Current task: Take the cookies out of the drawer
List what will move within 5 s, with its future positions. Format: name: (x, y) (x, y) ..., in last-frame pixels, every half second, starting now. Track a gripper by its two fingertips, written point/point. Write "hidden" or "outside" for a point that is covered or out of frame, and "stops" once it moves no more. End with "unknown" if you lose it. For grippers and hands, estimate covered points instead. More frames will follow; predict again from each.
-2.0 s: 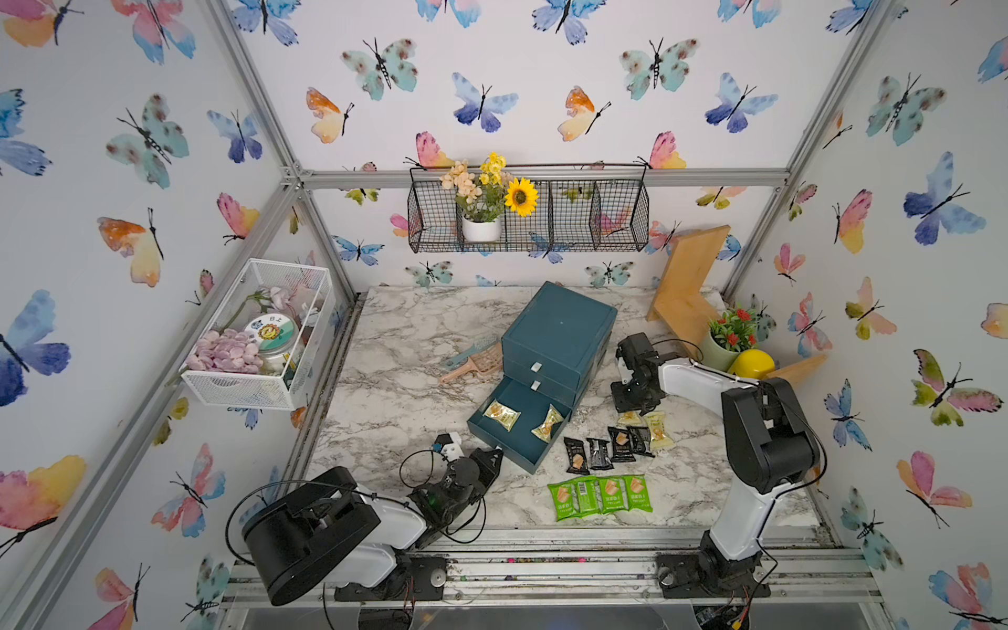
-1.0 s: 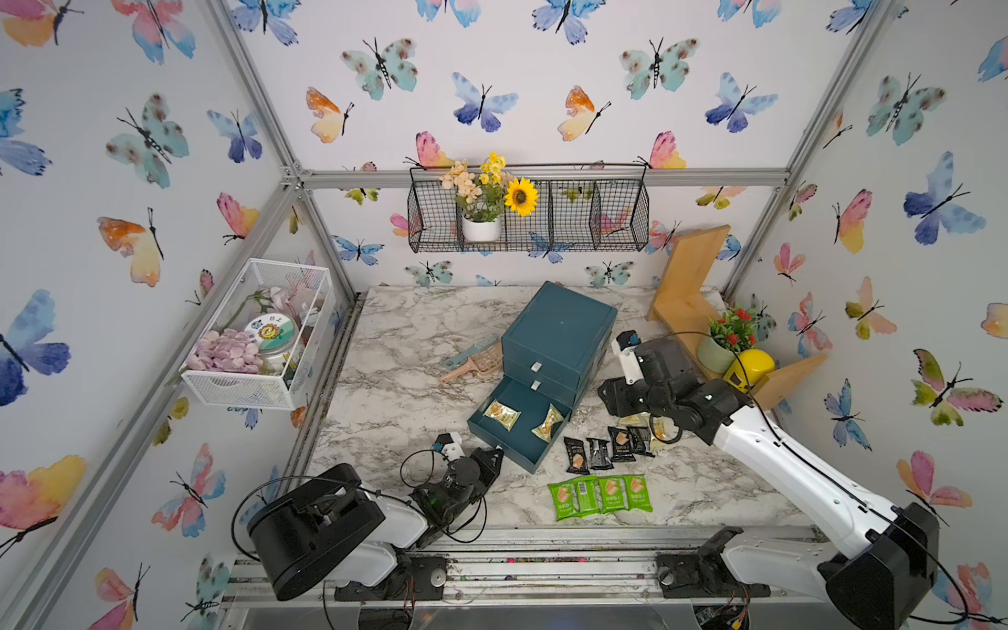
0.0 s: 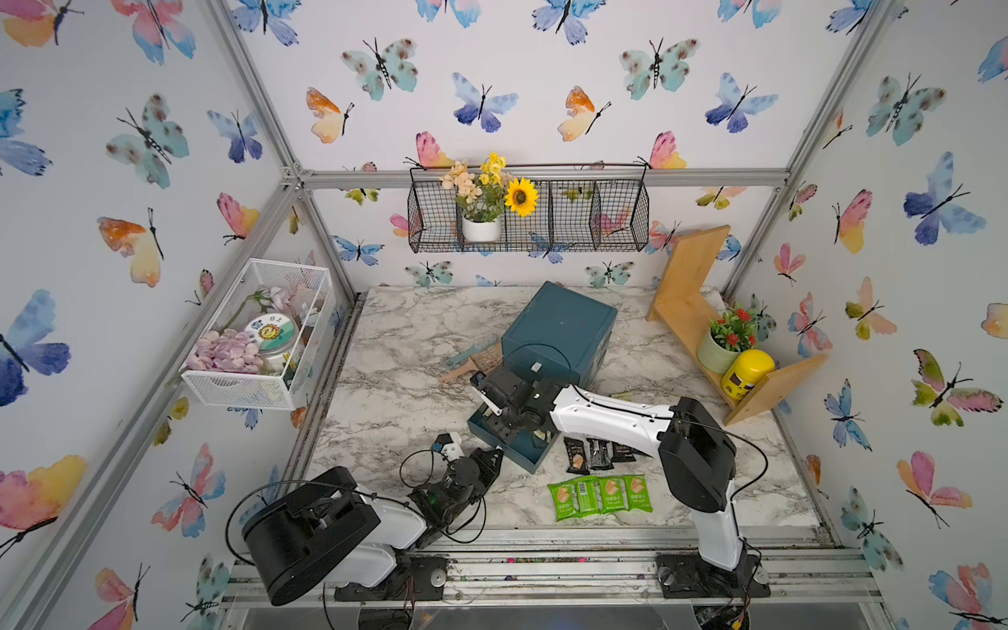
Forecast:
robot's right gripper: (491, 423)/(508, 406) (493, 416)/(510, 399) (489, 420)/(506, 402) (492, 417)/(503, 405) (494, 415)/(502, 406) (495, 410)/(503, 402) (499, 410)/(508, 401) (525, 427)/(535, 419) (558, 443)/(570, 436) (596, 423)/(608, 420) (591, 422)/(603, 420)

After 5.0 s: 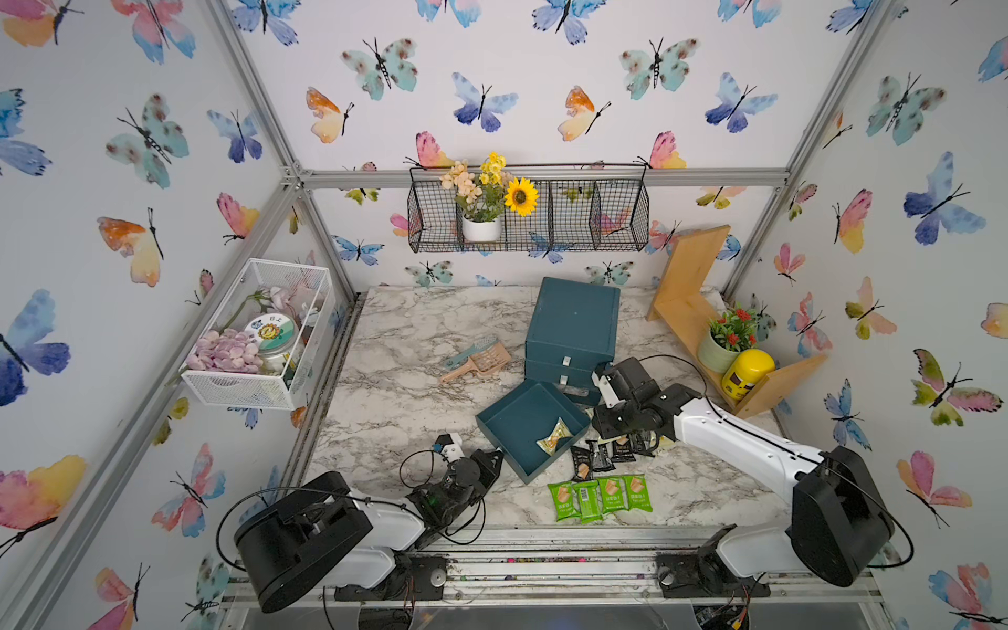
yellow cookie packet: (554, 436) (554, 436) (554, 436) (554, 436) (554, 436) (554, 436) (554, 435) (546, 430) (535, 426) (532, 424) hidden
teal drawer: (532, 428) (532, 428) (532, 428) (532, 428) (532, 428) (532, 428) (531, 428) (522, 424) (512, 421) stops
teal drawer cabinet: (572, 339) (572, 339) (572, 339) (572, 339) (572, 339) (572, 339) (569, 338) (557, 337) stops
robot's right gripper: (591, 422)/(603, 420) (605, 438)/(617, 436) (640, 417)/(652, 418) (642, 389)/(654, 389) (636, 385)/(654, 385) (645, 360)/(667, 360) (609, 373)/(628, 371) (587, 378)/(605, 375) (589, 373)/(608, 369) (568, 400)/(585, 387) (529, 423)/(544, 407)

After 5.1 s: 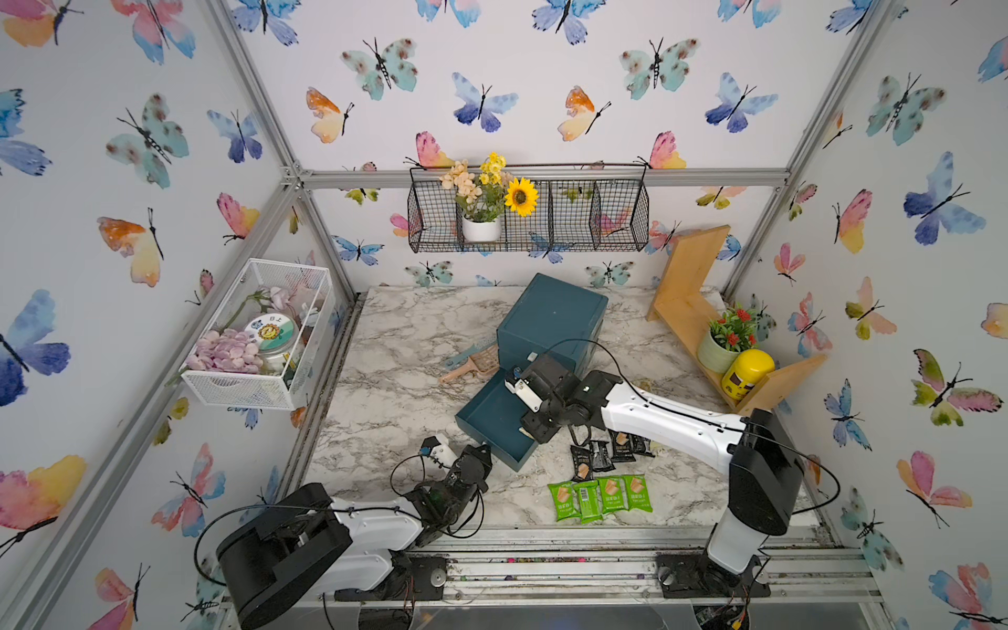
robot's right gripper: (524, 424)/(539, 409) (519, 429)/(537, 412) (521, 427)/(543, 406) (519, 428)/(539, 407) (521, 422)/(533, 410) (518, 419)/(529, 408) (535, 422)/(547, 411) (596, 431)/(609, 424) (603, 418)/(614, 413) (599, 417)/(611, 412) (599, 412)/(619, 404)

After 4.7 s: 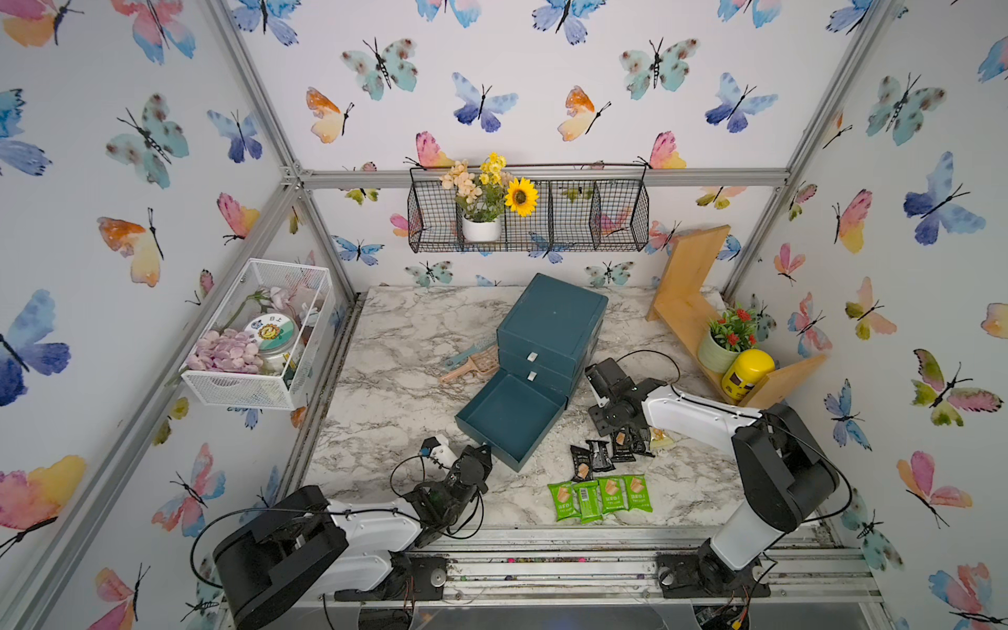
teal drawer: (510, 417) (510, 417) (512, 414) (516, 409) (526, 395) (537, 380) (541, 373) stops
robot's left gripper: (487, 449)/(488, 448) (488, 448)/(488, 447) (490, 445)/(491, 444) (496, 439)/(496, 439) (515, 424)/(515, 423) (530, 407)/(531, 406) (536, 409)/(543, 398) (536, 408)/(544, 395) (487, 425)/(509, 406) (406, 393)/(442, 375) (377, 379)/(416, 364)
robot's right gripper: (597, 418)/(614, 411) (602, 394)/(621, 388) (586, 331)/(601, 326) (569, 333)/(579, 330) (569, 335)/(578, 332) (569, 335)/(578, 332) (568, 335)/(577, 331) (568, 335)/(582, 330) (636, 338)/(666, 336) (655, 367)/(684, 368) (660, 361)/(689, 360)

